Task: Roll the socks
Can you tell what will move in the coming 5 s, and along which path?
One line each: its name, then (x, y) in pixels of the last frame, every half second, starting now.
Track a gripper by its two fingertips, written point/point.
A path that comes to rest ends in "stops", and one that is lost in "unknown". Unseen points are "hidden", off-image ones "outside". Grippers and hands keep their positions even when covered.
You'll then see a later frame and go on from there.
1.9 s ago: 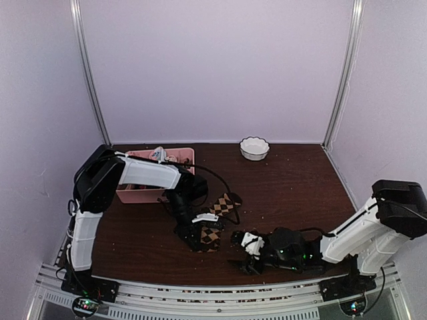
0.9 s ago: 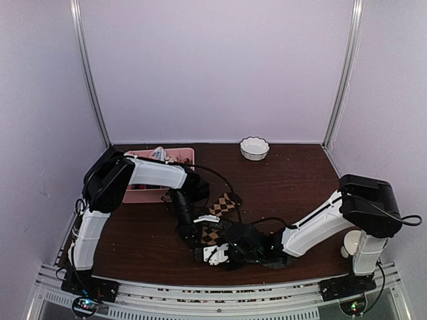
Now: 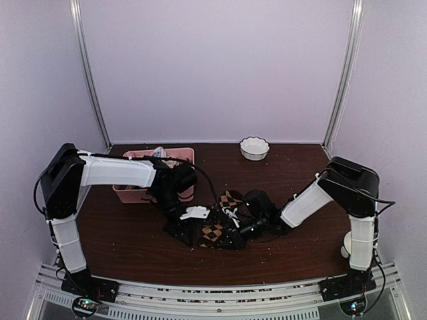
robot's left gripper: (194, 240)/(192, 245) (204, 238)/(201, 247) (206, 237)/(203, 245) (205, 243)/(205, 244) (205, 244)/(205, 244) (202, 254)/(201, 254) (202, 250)/(202, 250) (202, 252)/(202, 252) (203, 252)/(203, 252) (201, 253)/(201, 254) (195, 229)/(193, 237)
robot's right gripper: (214, 246)/(214, 246) (214, 243)/(214, 243) (215, 243)/(215, 243) (216, 244)/(216, 244) (222, 244)/(225, 240) (238, 239)/(255, 228) (240, 263)/(255, 243) (220, 267)/(224, 247) (212, 256)/(213, 246) (212, 250)/(212, 249) (214, 251)/(214, 250)

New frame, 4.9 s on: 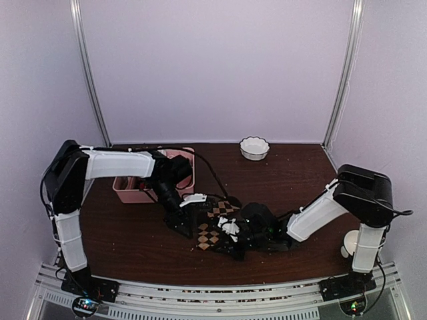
robot's left gripper: (194, 231)/(192, 238) (200, 243)/(197, 252) (202, 242)/(199, 251) (205, 245)/(204, 246) (208, 247)/(207, 247) (207, 247)/(207, 248) (202, 249)/(202, 250) (202, 248)/(202, 249) (202, 248)/(202, 248) (199, 243)/(199, 247) (194, 227)/(191, 237)
robot's right gripper: (214, 251)/(214, 250) (211, 250)/(211, 249) (212, 250)/(213, 250) (214, 251)/(215, 250) (223, 247)/(227, 244) (239, 255)/(250, 243) (246, 244)/(265, 226) (212, 260)/(215, 245) (208, 253)/(208, 242) (209, 247)/(209, 245) (212, 249)/(213, 248)

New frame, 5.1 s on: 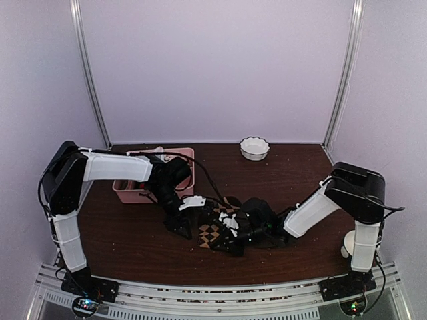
robot's left gripper: (194, 228)/(191, 239) (205, 243)/(201, 252) (207, 243)/(204, 249) (208, 245)/(208, 246) (207, 246)/(207, 246) (202, 248)/(202, 248) (201, 248)/(201, 248) (200, 248)/(200, 248) (198, 242)/(196, 247) (195, 226)/(191, 238) (194, 231)/(191, 243)
robot's right gripper: (212, 249)/(213, 247) (213, 248)/(213, 248) (213, 248)/(213, 247) (220, 249)/(222, 245) (236, 247)/(248, 233) (245, 235)/(260, 222) (226, 257)/(231, 240) (207, 258)/(208, 246) (206, 247)/(206, 246) (205, 248)/(206, 247) (202, 247)/(202, 247)

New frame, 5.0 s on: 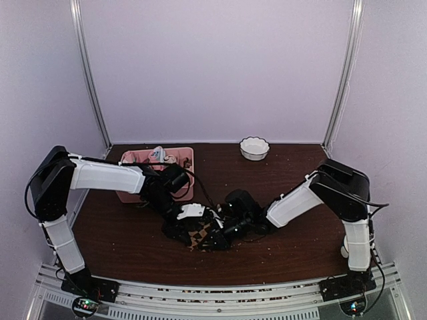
brown argyle socks: (209, 225) (209, 225) (211, 223) (214, 223) (215, 223) (217, 223) (218, 225) (216, 228) (214, 231) (212, 232) (210, 232)
robot's left gripper: (194, 231)/(191, 243) (195, 240)/(192, 249) (200, 242)/(199, 243) (202, 241)/(201, 242) (201, 242)/(201, 243) (198, 246)/(198, 247) (200, 248)/(200, 249) (201, 250)/(200, 251) (198, 253)/(198, 254) (195, 253)/(195, 253) (195, 253)/(194, 253)
robot's right gripper: (202, 247)/(202, 247) (202, 246)/(202, 246) (209, 241)/(211, 241) (226, 223)/(228, 223) (219, 206)/(219, 206) (229, 206)/(229, 206) (232, 205)/(232, 205) (240, 208)/(242, 208) (248, 210)/(258, 207) (257, 207)/(274, 203) (218, 263)/(222, 242)

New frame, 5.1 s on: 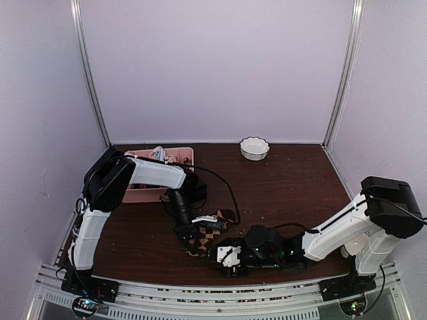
brown argyle socks: (209, 233) (209, 233) (209, 231) (207, 230) (206, 229) (207, 227) (209, 226) (212, 223) (212, 223) (209, 226) (207, 227)
robot's left gripper: (195, 253)/(194, 253) (195, 253)/(194, 253) (194, 248)/(190, 255) (192, 219)/(187, 236) (184, 214)/(182, 231) (192, 236)/(188, 250) (196, 238)/(193, 245) (199, 238)/(199, 239) (199, 240)/(199, 240) (199, 242)/(199, 243) (199, 245)/(199, 245)
robot's right gripper: (212, 266)/(214, 247) (204, 257)/(204, 249) (203, 251)/(203, 249) (203, 252)/(203, 250) (203, 247)/(203, 246) (205, 245)/(205, 244) (206, 245)/(206, 244) (219, 242)/(223, 239) (238, 238)/(256, 225) (231, 248)/(247, 228) (209, 253)/(212, 237)

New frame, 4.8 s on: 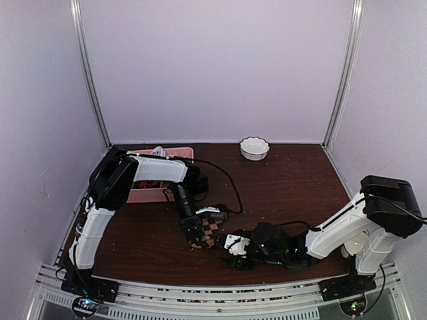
robot's left gripper: (199, 245)/(199, 245) (199, 245)/(199, 246) (197, 239)/(195, 246) (180, 195)/(184, 213) (176, 181)/(179, 196) (195, 234)/(192, 243) (201, 240)/(199, 245) (202, 237)/(199, 245) (209, 239)/(208, 240) stops
robot's right gripper: (220, 256)/(226, 238) (206, 250)/(207, 240) (205, 246)/(205, 244) (208, 247)/(208, 245) (209, 246)/(210, 245) (210, 247)/(210, 246) (210, 246)/(211, 246) (211, 246)/(211, 246) (221, 248)/(224, 241) (247, 241)/(264, 227) (238, 251)/(247, 234)

